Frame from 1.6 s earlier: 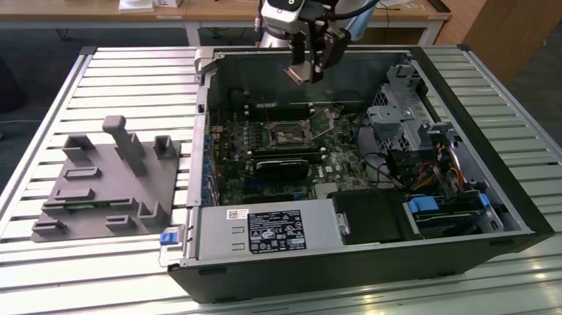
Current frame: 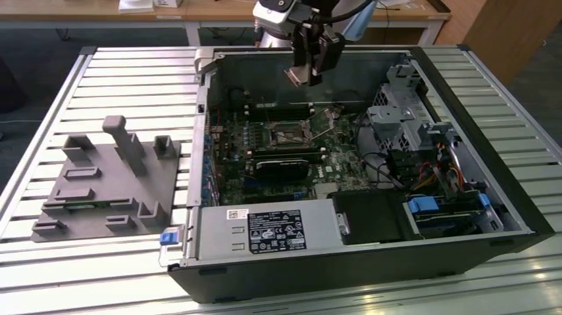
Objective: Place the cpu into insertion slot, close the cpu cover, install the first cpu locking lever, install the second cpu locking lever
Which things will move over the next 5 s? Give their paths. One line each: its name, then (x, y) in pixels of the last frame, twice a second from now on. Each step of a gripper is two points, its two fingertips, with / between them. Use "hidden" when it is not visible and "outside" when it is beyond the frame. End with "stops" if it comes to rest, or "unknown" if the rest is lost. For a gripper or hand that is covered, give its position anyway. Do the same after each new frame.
silver square CPU: (301, 75) (301, 76) (301, 77) (301, 78) (301, 79) (301, 80) (301, 81) (300, 82) (300, 83) stops
gripper: (313, 92)/(300, 75) (312, 93)/(300, 76) (311, 94)/(301, 77) (311, 94)/(301, 77) (310, 96)/(302, 79) (309, 98)/(302, 80) (308, 99)/(302, 81) (308, 100)/(302, 82) (308, 101)/(302, 84) (308, 103)/(302, 85) (308, 105)/(302, 88)

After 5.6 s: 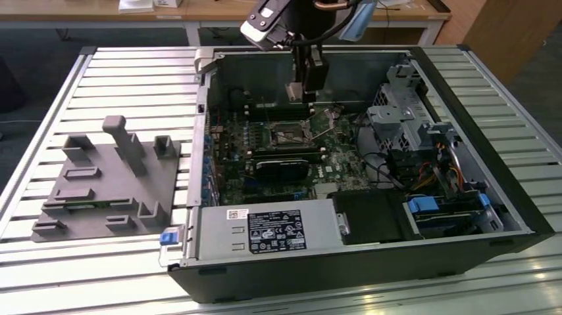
silver square CPU: (299, 91) (299, 94) (299, 97) (298, 100) (298, 101) (297, 101) (296, 101) (296, 103) (295, 105) stops
gripper: (307, 109)/(301, 91) (307, 111)/(301, 94) (306, 114)/(301, 97) (306, 117)/(300, 100) (306, 117)/(300, 100) (305, 117)/(299, 100) (304, 117)/(298, 100) (303, 118)/(298, 102) (302, 120)/(297, 104) stops

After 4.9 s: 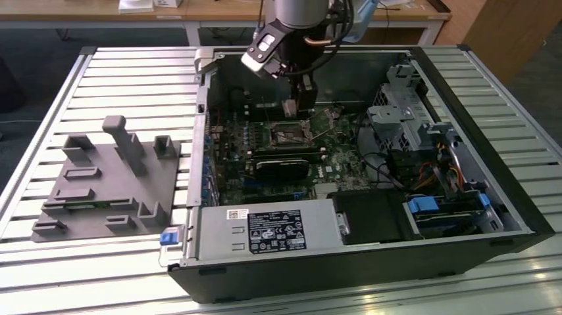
silver square CPU: (294, 108) (294, 109) (294, 109) (293, 110) (293, 112) (292, 114) (292, 115) (292, 117) stops
gripper: (301, 123)/(296, 107) (301, 123)/(296, 107) (301, 124)/(296, 108) (300, 125)/(296, 109) (300, 127)/(296, 111) (300, 129)/(295, 113) (299, 131)/(295, 115) (298, 133)/(294, 117) stops

